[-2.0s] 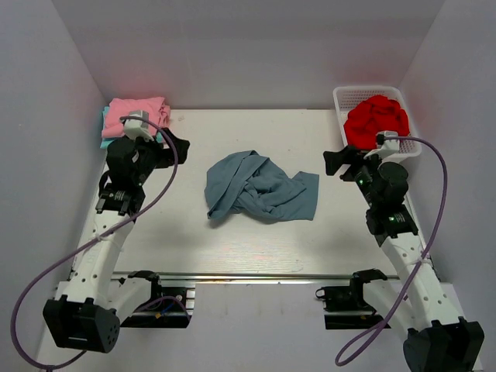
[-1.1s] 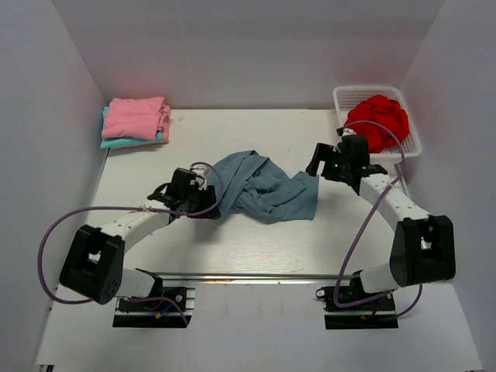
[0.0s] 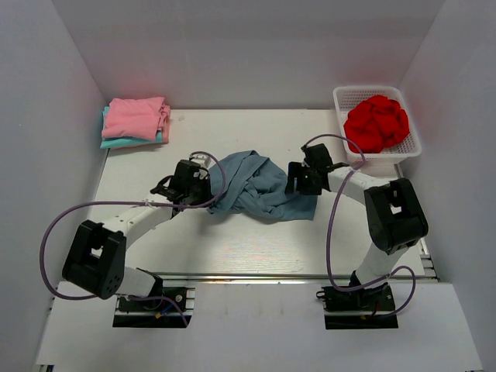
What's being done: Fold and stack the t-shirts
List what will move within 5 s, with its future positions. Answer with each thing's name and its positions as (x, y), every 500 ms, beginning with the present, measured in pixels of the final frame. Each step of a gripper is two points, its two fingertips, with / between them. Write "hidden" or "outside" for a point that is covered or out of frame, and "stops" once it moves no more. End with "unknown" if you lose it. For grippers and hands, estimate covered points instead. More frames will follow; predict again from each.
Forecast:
blue-gray t-shirt: (260, 188) (264, 185) (262, 164) (278, 152) (282, 174) (261, 197) (263, 206) (265, 212) stops
robot's left gripper: (214, 200)/(214, 200) (213, 183)/(213, 183) (172, 126)/(172, 126) (107, 117)/(107, 117) (57, 127)/(57, 127) (126, 109)/(126, 109) (160, 161)/(181, 153) (165, 171)/(188, 163) (185, 202)/(207, 198) (187, 217)/(209, 213) (187, 218)/(208, 214)
robot's right gripper: (286, 191)/(303, 193) (295, 173)/(295, 173) (348, 102)/(348, 102) (423, 67)/(423, 67) outside (379, 70)/(379, 70) (297, 130)/(319, 130) (306, 135)/(331, 138) (302, 172)/(324, 177) (298, 169)/(315, 176) (302, 164)/(307, 166)

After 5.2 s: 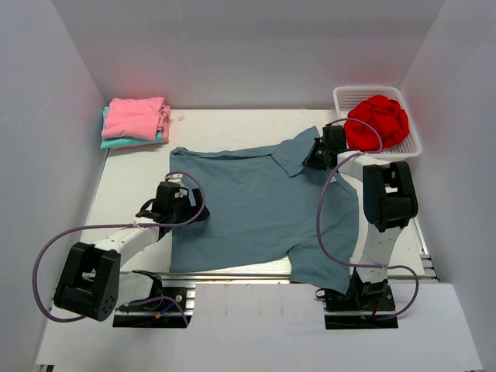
blue-gray t-shirt: (264, 211) (264, 210) (265, 206) (266, 203) (266, 198) (265, 187) (263, 179) stops
robot's left gripper: (187, 217)/(209, 213) (186, 217)/(208, 212) (186, 215)/(208, 211) (178, 200)/(201, 195) (183, 194)/(206, 189) (184, 163)/(205, 158) (182, 164)/(204, 160) (155, 217)/(178, 204) (157, 232)/(174, 219) (169, 226)/(169, 226) (169, 225)/(169, 225)
robot's right gripper: (304, 163)/(305, 163) (301, 149)/(301, 149) (273, 101)/(289, 107) (303, 137)/(325, 142) (306, 186)/(328, 191) (305, 171)/(327, 174) (303, 152)/(326, 155) (310, 168)/(332, 173) (307, 181)/(328, 186) (312, 196)/(334, 201) (317, 237)/(339, 245)

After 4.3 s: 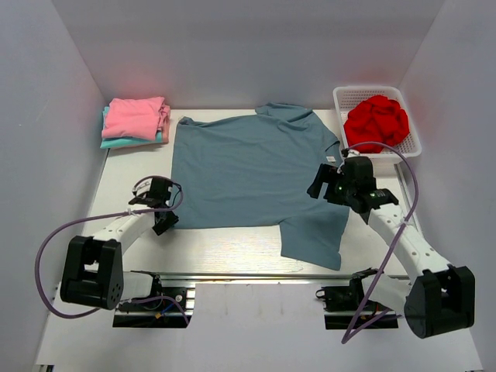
blue-gray t-shirt: (263, 179) (263, 179) (263, 179) (263, 179) (262, 181) (260, 182) (259, 174) (258, 163) stops
robot's left gripper: (164, 229)/(171, 224) (169, 225)/(169, 225) (170, 224)/(170, 224) (170, 224)/(170, 224) (169, 230)/(169, 230) (168, 231)/(168, 231) (169, 202)/(169, 202) (165, 180)/(165, 180) (158, 174)/(176, 162) (168, 176)/(188, 167) (181, 190)/(201, 182)
robot's right gripper: (309, 190)/(331, 195) (318, 226)/(342, 234) (316, 249)/(335, 258) (326, 258)/(326, 259) (329, 254)/(329, 254) (330, 244)/(330, 244) (320, 181)/(320, 181) (317, 148)/(317, 148) (300, 134)/(315, 137) (295, 163)/(316, 167) (286, 172)/(305, 177)

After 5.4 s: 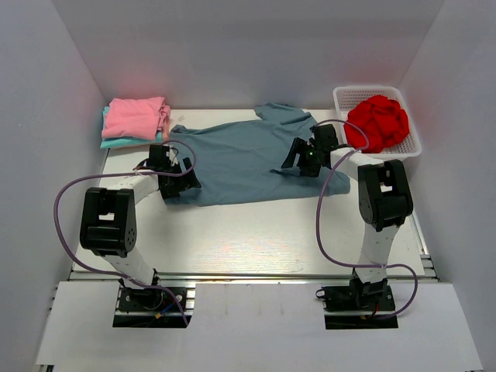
blue-gray t-shirt: (257, 159) (257, 159) (257, 159) (257, 159) (256, 159) (256, 159) (255, 159) (254, 158) (254, 159) (258, 173) (262, 191)
robot's left gripper: (180, 194)/(200, 186) (178, 194)/(198, 186) (176, 195)/(197, 188) (176, 195)/(197, 188) (176, 195)/(196, 188) (176, 195)/(196, 189) (176, 195)/(196, 188) (176, 195)/(196, 188) (173, 197)/(194, 190) (167, 206)/(188, 198) (167, 238)/(186, 222)
robot's right gripper: (282, 166)/(298, 173) (262, 131)/(273, 137) (294, 165)/(309, 170) (292, 175)/(301, 178) (290, 171)/(297, 175) (294, 169)/(294, 169) (277, 137)/(277, 137) (261, 148)/(279, 147) (302, 162)/(323, 168) (326, 184)/(341, 195) (331, 213)/(347, 226)

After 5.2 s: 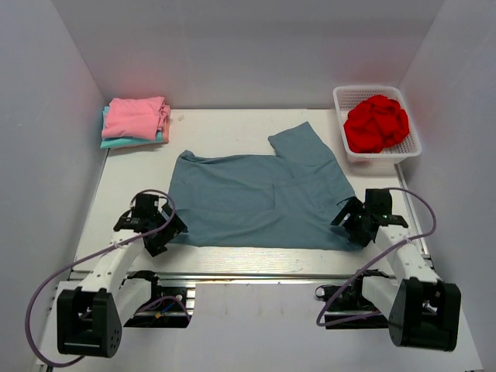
robot's left gripper: (166, 248)/(185, 231) (163, 188)/(183, 175) (175, 159)/(193, 153) (181, 159)/(194, 156) (179, 155)/(195, 151) (192, 147)/(196, 147) (191, 149)/(191, 149) (189, 149)/(189, 149) (189, 150)/(189, 150) (189, 154)/(189, 154) (186, 146)/(186, 146)
robot's right gripper: (333, 223)/(350, 237) (330, 183)/(351, 193) (311, 169)/(331, 174) (302, 157)/(322, 160) (299, 141)/(320, 143) (298, 142)/(318, 144) (295, 130)/(316, 131) (295, 126)/(315, 127) (297, 127)/(310, 128) (299, 130)/(299, 130) (317, 127)/(317, 127)

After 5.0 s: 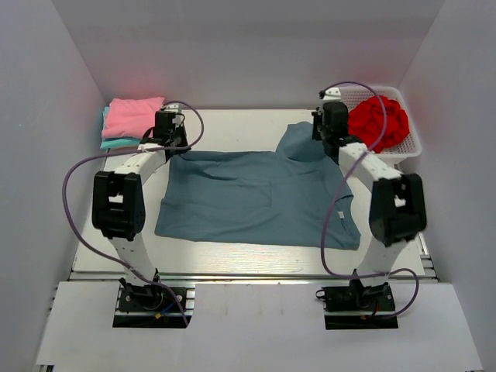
blue-gray t-shirt: (260, 195) (259, 204) (258, 212) stops
robot's left gripper: (186, 146)/(186, 146) (179, 164)/(179, 164) (176, 194)/(176, 194) (156, 234)/(177, 219) (158, 216)/(176, 204) (170, 205)/(184, 199) (178, 209)/(178, 209) (166, 193)/(166, 193) (150, 210)/(162, 204) (163, 195)/(173, 190) (167, 192)/(167, 192)
robot's right gripper: (317, 127)/(317, 127) (332, 154)/(332, 154) (337, 182)/(337, 182) (323, 209)/(345, 215) (303, 194)/(324, 197) (300, 197)/(320, 199) (299, 200)/(319, 203) (307, 203)/(323, 206) (308, 200)/(325, 205) (307, 196)/(326, 200) (307, 200)/(326, 204)

